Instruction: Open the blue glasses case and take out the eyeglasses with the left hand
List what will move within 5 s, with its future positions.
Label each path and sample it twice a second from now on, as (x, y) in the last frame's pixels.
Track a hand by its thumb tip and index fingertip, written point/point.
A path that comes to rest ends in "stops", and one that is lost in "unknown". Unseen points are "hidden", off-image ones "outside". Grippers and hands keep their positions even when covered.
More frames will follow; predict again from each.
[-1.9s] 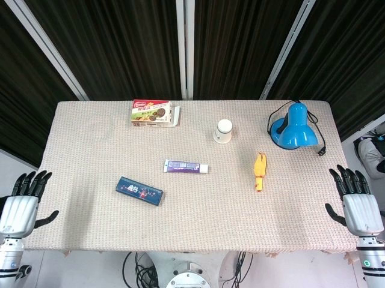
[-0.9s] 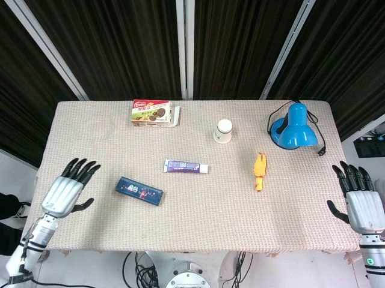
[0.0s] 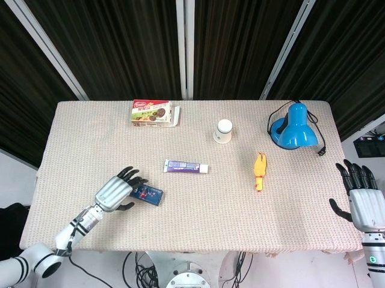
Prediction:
left robot hand: (134, 203)/(148, 181) (136, 198)/(149, 181) (138, 197)/(149, 180) (139, 197)/(149, 181) (139, 196)/(147, 183) (140, 195)/(145, 184) (141, 196)/(145, 183) (140, 194)/(142, 181) (136, 193)/(141, 179) (131, 177)/(137, 157) (127, 177)/(136, 151)
right robot hand: (330, 199)/(336, 164) (330, 200)/(335, 165) (329, 200)/(335, 165) (329, 200)/(334, 166) (329, 200)/(334, 166) (328, 201)/(333, 166) (328, 202)/(333, 166) (327, 202)/(331, 166) (325, 202)/(329, 167) (324, 203)/(327, 168) (327, 202)/(331, 166)

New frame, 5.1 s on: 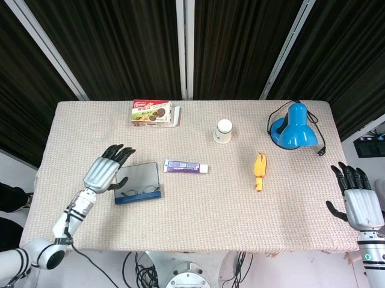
blue glasses case: (138, 184) (138, 184) (138, 184) (138, 190) (146, 197) (153, 200) (153, 200) (150, 202) (143, 207) (140, 213) (140, 217)
thin-framed eyeglasses: (140, 193) (140, 193) (140, 193) (144, 196) (154, 197) (162, 197) (162, 197) (158, 198) (148, 199) (140, 203) (137, 207)
left robot hand: (127, 178)/(135, 151) (114, 203)/(125, 179) (114, 209)/(126, 185) (123, 218)/(137, 196) (146, 218)/(162, 198) (161, 207)/(177, 188) (164, 190)/(179, 171) (160, 189)/(176, 170) (144, 188)/(159, 168) (132, 192)/(146, 168) (132, 196)/(144, 167)

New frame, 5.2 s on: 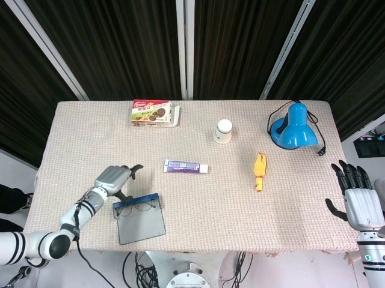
blue glasses case: (140, 218) (140, 218) (140, 218) (140, 218) (140, 218) (140, 219) (142, 218) (145, 213) (145, 205) (146, 199) (146, 194)
thin-framed eyeglasses: (135, 208) (135, 208) (135, 208) (135, 208) (135, 208) (136, 208) (137, 209) (139, 205) (141, 200) (144, 201) (145, 199)
left robot hand: (132, 197)/(143, 167) (136, 207)/(148, 176) (143, 209)/(150, 182) (144, 207)/(150, 181) (143, 206)/(150, 182) (144, 203)/(152, 182) (145, 202)/(152, 181) (145, 198)/(153, 178) (145, 191)/(155, 173) (147, 186)/(158, 169) (148, 183)/(160, 167)

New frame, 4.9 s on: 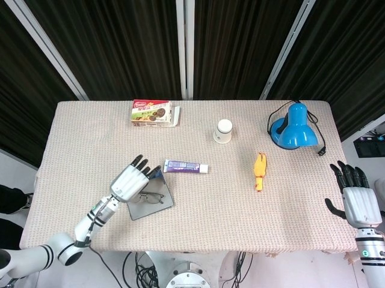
blue glasses case: (146, 194) (147, 194) (143, 190) (138, 186) stops
thin-framed eyeglasses: (144, 197) (146, 206) (144, 203) (141, 199) (141, 199) (141, 199) (141, 199) (141, 199) (142, 203) (142, 203) (147, 202)
left robot hand: (147, 183)/(160, 167) (149, 182)/(162, 168) (142, 177)/(154, 158) (134, 175)/(144, 148) (144, 194)/(149, 164) (143, 204)/(146, 175) (144, 206)/(147, 178) (144, 204)/(147, 179) (145, 204)/(149, 185) (147, 205)/(151, 188) (153, 205)/(160, 190)
right robot hand: (326, 199)/(331, 164) (326, 199)/(331, 164) (326, 199)/(330, 165) (326, 200)/(330, 166) (332, 197)/(339, 161) stops

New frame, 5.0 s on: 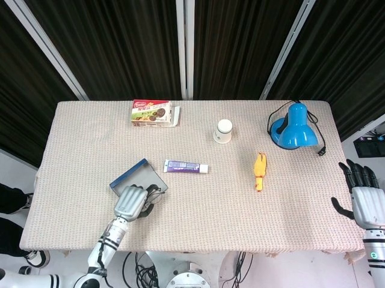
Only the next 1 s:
thin-framed eyeglasses: (147, 202) (176, 204) (189, 204)
left robot hand: (153, 205)/(160, 190) (180, 208)/(189, 194) (190, 211)/(200, 196)

